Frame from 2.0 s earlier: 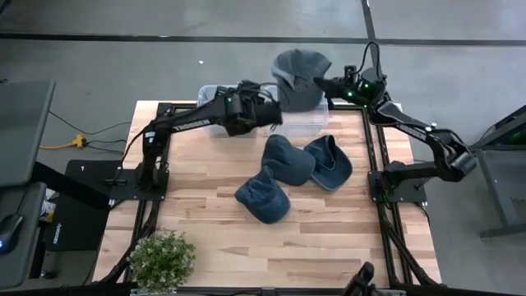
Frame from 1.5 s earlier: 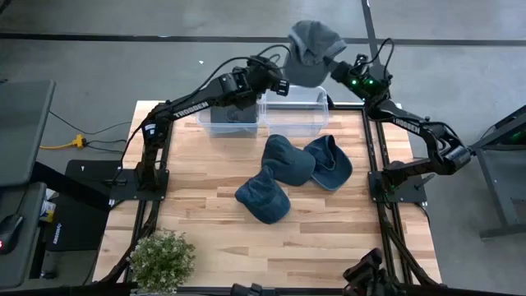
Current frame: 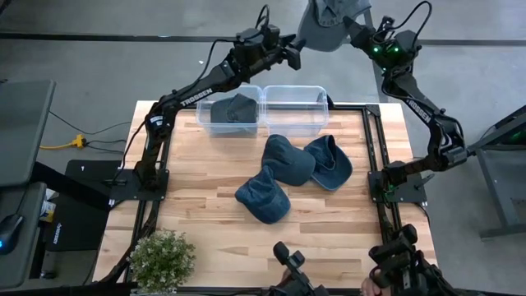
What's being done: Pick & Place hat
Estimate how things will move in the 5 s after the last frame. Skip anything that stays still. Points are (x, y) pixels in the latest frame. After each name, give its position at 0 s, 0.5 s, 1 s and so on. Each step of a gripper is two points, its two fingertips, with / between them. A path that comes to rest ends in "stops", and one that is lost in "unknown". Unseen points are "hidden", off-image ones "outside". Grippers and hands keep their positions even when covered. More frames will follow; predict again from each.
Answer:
gray baseball cap: (330, 16) (326, 19) (321, 21) (320, 23) (318, 28) (294, 49) (272, 67) (262, 72) (254, 79) (254, 83) (253, 87)
robot's left gripper: (296, 34)/(305, 39) (303, 41)/(313, 47) (302, 38)/(312, 43) (304, 41)/(305, 42) (301, 43)/(301, 43) (280, 49)/(281, 50) (253, 77)/(253, 77) (244, 78)/(244, 78) (238, 85)/(238, 85) (238, 86)/(238, 86) (237, 91)/(237, 91)
robot's right gripper: (345, 17)/(345, 17) (336, 20)/(336, 20) (332, 24)/(332, 24) (331, 26)/(331, 26) (329, 28)/(330, 28) (326, 44)/(328, 42) (322, 51)/(324, 47) (293, 54)/(295, 51) (277, 62)/(279, 56) (272, 70)/(274, 62) (273, 74)/(275, 66)

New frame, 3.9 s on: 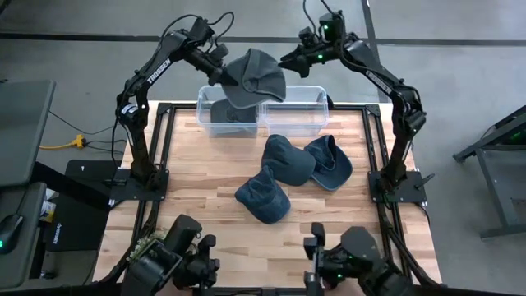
gray baseball cap: (254, 78) (254, 82) (253, 86) (254, 92) (254, 94) (254, 93) (251, 93) (251, 85) (245, 88) (236, 95) (230, 94)
robot's left gripper: (238, 84)/(238, 84) (238, 85)/(238, 85) (237, 90)/(237, 90) (239, 96)/(239, 96) (239, 96)/(239, 96) (238, 89)/(238, 91) (232, 79)/(234, 85) (232, 81)/(233, 85) (226, 87)/(226, 87) (215, 90)/(215, 90) (210, 92)/(210, 93)
robot's right gripper: (279, 63)/(281, 58) (272, 70)/(274, 62) (273, 70)/(276, 62) (268, 86)/(269, 78) (268, 83)/(268, 81) (267, 75)/(267, 75) (258, 74)/(258, 74) (256, 68)/(256, 68) (257, 65)/(257, 64) (277, 59)/(281, 53) (287, 61)/(291, 54)

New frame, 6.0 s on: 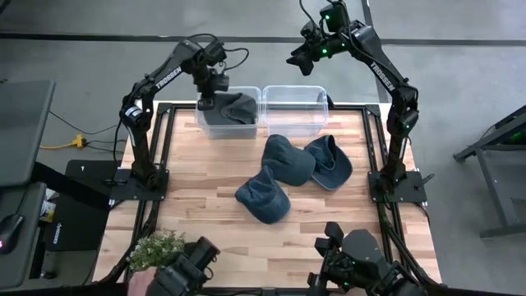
robot's left gripper: (214, 102)/(214, 104) (216, 100)/(216, 102) (211, 81)/(214, 92) (222, 89)/(224, 94) (233, 102)/(233, 103) (236, 131)/(236, 132) (248, 157)/(248, 157) (256, 170)/(256, 170) (267, 170)/(267, 170) (266, 156)/(266, 156) (271, 150)/(271, 150)
robot's right gripper: (287, 61)/(291, 54) (287, 61)/(291, 54) (287, 61)/(291, 54) (288, 65)/(292, 57) (297, 75)/(300, 67) (301, 105)/(303, 98) (312, 132)/(317, 126) (311, 163)/(317, 162) (314, 168)/(319, 169) (311, 168)/(317, 169) (308, 168)/(314, 169)

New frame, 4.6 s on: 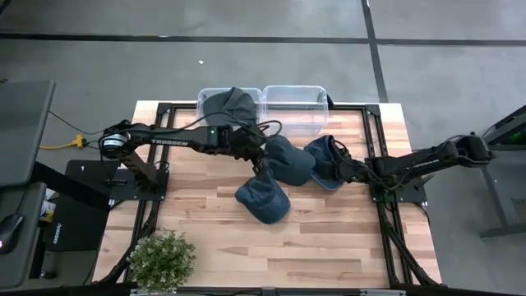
teal-blue baseball cap: (288, 160) (288, 160) (286, 160) (285, 160) (284, 160) (277, 159) (277, 148) (282, 131) (287, 114) (286, 113) (288, 106)
blue denim cap: (263, 197) (263, 197) (262, 197) (262, 198) (261, 199) (258, 208) (256, 214) stops
robot's left gripper: (268, 153)/(268, 154) (271, 150)/(271, 150) (271, 152)/(271, 152) (271, 154)/(271, 154) (268, 154)/(268, 154) (260, 147)/(260, 147) (259, 145)/(259, 145) (260, 132)/(260, 132) stops
robot's right gripper: (311, 169)/(316, 169) (307, 167)/(313, 168) (302, 164)/(307, 166) (303, 165)/(303, 165) (300, 165)/(300, 165) (296, 170)/(296, 170) (300, 155)/(300, 155) (314, 143)/(314, 143) (318, 131)/(318, 131) (316, 130)/(316, 130) (319, 125)/(319, 125)

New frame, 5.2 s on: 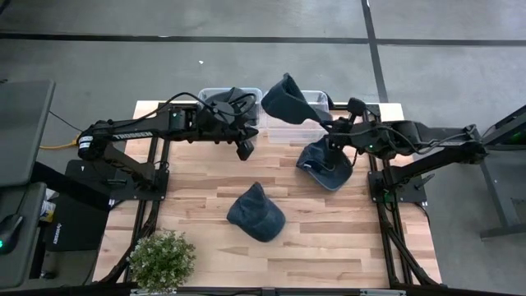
teal-blue baseball cap: (289, 102) (297, 95) (305, 89) (313, 82) (309, 82) (305, 82) (301, 82) (296, 84) (288, 86) stops
robot's left gripper: (258, 131)/(258, 131) (259, 121)/(259, 121) (255, 101)/(255, 101) (257, 82)/(257, 82) (265, 84)/(268, 84) (270, 79)/(269, 73) (272, 86)/(271, 78) (275, 94)/(274, 87) (280, 101)/(277, 94) (281, 98)/(279, 94) (281, 93)/(281, 93)
robot's right gripper: (320, 124)/(320, 123) (325, 111)/(325, 111) (336, 110)/(336, 110) (331, 115)/(331, 115) (327, 116)/(327, 116) (324, 117)/(324, 117) (321, 117)/(321, 116) (317, 116)/(317, 116) (310, 115)/(310, 114) stops

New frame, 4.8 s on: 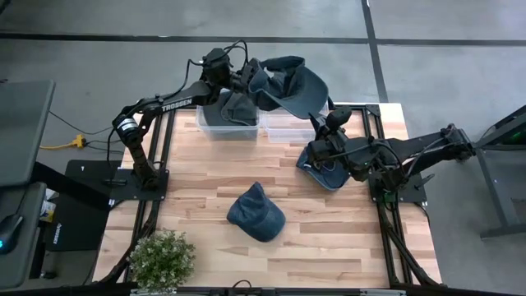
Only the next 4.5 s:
teal-blue baseball cap: (287, 86) (286, 89) (289, 91) (292, 94) (306, 92) (320, 91) (327, 90) (322, 98) (319, 103) (319, 92)
robot's left gripper: (281, 95)/(281, 94) (281, 91)/(281, 91) (282, 86)/(282, 86) (287, 82)/(287, 82) (304, 73)/(304, 73) (320, 75)/(320, 75) (323, 79)/(323, 79) (321, 89)/(321, 89) (320, 95)/(320, 94) (317, 81)/(317, 81)
robot's right gripper: (310, 112)/(310, 112) (308, 113)/(310, 109) (307, 107)/(313, 96) (312, 96)/(319, 85) (354, 76)/(367, 68) (363, 76)/(377, 68) (364, 77)/(378, 70) (364, 77)/(378, 70) (363, 77)/(377, 70) (342, 96)/(355, 90)

